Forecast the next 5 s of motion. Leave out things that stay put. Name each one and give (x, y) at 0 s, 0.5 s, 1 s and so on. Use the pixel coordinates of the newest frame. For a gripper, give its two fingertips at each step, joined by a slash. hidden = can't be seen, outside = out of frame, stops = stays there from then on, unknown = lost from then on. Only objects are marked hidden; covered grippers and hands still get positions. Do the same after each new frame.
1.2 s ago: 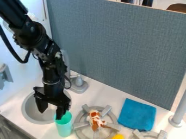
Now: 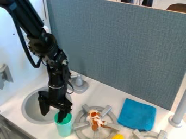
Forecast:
mint green plastic cup: (64, 124) (63, 125) (68, 120) (88, 111) (132, 120) (151, 135) (158, 138) (160, 138) stops
black robot gripper: (44, 116)/(59, 122) (48, 120)/(57, 123) (56, 116)/(60, 118) (74, 106)/(79, 108) (119, 115)/(124, 117) (138, 131)/(143, 133) (144, 138)/(149, 138) (146, 138)/(151, 138) (147, 138)/(162, 138) (132, 122)/(153, 129) (99, 105)/(119, 113)

